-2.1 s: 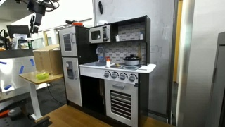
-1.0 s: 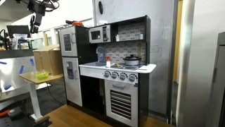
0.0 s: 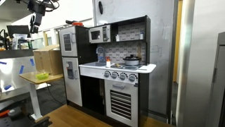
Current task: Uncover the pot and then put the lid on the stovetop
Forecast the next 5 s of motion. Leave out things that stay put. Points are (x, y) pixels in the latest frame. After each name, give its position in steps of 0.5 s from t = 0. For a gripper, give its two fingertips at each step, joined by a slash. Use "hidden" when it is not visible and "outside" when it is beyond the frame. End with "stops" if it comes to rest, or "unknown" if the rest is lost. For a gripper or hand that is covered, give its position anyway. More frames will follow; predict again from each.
gripper: (35, 33)/(32, 33) (46, 36)/(44, 38) (69, 40)/(66, 42) (76, 40)/(70, 42) (81, 38)/(74, 41) (102, 31)/(93, 36) (113, 36)/(103, 39) (112, 36)/(103, 39) (116, 42)/(106, 44) (121, 46)/(111, 48) (125, 50)/(115, 50)

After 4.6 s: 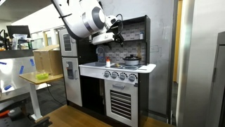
gripper: (122, 46)/(112, 48) (124, 52)/(114, 52) (132, 45)/(122, 44) (132, 45)/(122, 44) (132, 49)/(122, 47) (132, 51)/(122, 51) (132, 53)/(123, 53) (133, 54)/(124, 54) (132, 54)/(126, 54) (131, 55)/(130, 55) (130, 55)/(130, 55)

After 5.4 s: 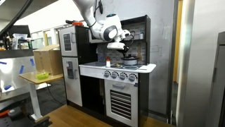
black pot lid with knob: (130, 58) (131, 58) (132, 58) (132, 58) (132, 58) (132, 58) (132, 58) (131, 57) (130, 55) (126, 54) (119, 57)
gripper: (125, 55)/(125, 55) (128, 55)/(124, 55) (131, 51)/(123, 51) (135, 53)/(126, 53) (137, 52)/(128, 53) (137, 52)/(128, 53) (134, 55)/(128, 55) (133, 55)/(130, 55) (133, 52)/(130, 52) (127, 51)/(124, 51) (121, 55)/(118, 55)

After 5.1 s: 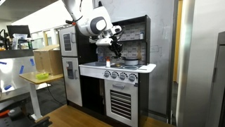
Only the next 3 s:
black pot lid with knob: (118, 58) (118, 63) (121, 66) (125, 66) (128, 66) (131, 67) (131, 67)
gripper: (120, 55)/(118, 55) (120, 61)/(117, 61) (123, 64)/(120, 63) (127, 61)/(124, 60) (132, 62)/(129, 61) (135, 61)/(128, 59) (133, 59)/(124, 57)

